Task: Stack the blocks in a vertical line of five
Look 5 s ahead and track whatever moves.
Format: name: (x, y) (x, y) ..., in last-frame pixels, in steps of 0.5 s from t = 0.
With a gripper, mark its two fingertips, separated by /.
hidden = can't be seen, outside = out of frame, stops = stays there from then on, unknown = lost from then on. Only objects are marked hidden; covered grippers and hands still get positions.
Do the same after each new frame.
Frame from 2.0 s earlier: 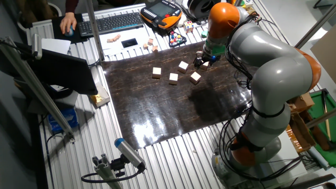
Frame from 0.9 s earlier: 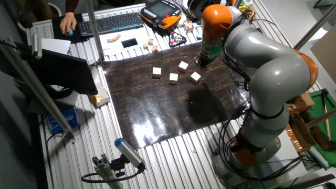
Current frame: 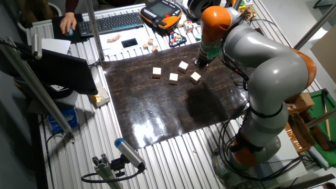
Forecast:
gripper: (201, 68)/(201, 68) (199, 69)/(199, 69) (197, 70)/(197, 70) (195, 73)/(195, 73) (195, 73)/(195, 73) (194, 74)/(195, 74) (192, 76)/(197, 73) (190, 77)/(200, 70) (190, 78)/(199, 71) stops

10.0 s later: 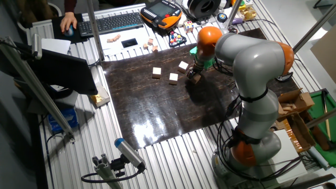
wooden cube block: (195, 78) (195, 78) (195, 78) (195, 78) (195, 78) (196, 76) (194, 71) (191, 69) (187, 67) stops
gripper: (189, 78)/(198, 71) (189, 78)/(198, 71) (189, 78)/(198, 71) (190, 79)/(198, 72) (190, 80)/(197, 74) (191, 78)/(196, 74) (189, 72)/(194, 67) (185, 68)/(190, 64) (185, 68)/(190, 64) stops

